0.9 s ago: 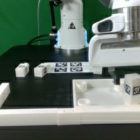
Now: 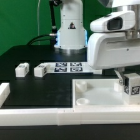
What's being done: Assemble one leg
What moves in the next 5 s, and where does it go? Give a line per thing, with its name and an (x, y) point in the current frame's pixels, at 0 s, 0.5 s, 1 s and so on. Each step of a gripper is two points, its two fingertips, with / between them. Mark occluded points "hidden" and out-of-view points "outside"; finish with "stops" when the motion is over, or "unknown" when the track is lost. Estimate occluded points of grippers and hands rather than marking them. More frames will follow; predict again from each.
white square tabletop: (106, 96) (106, 96) (106, 96) (106, 96) (106, 95) (106, 95) (106, 95) (105, 95) (105, 94) (100, 92) (94, 92)
white table leg with markers: (132, 90) (132, 90) (132, 90) (132, 89) (132, 89) (132, 89) (132, 89) (132, 89) (130, 89) (123, 88) (115, 87)
gripper: (125, 85)/outside (127, 84)/outside (127, 82)/(139, 84) (129, 81)/(138, 84) (123, 81)/outside (121, 83)/outside (120, 84)/outside (125, 84)/(139, 83) (126, 84)/(139, 83) (117, 81)/(129, 84) (107, 79)/(122, 84)

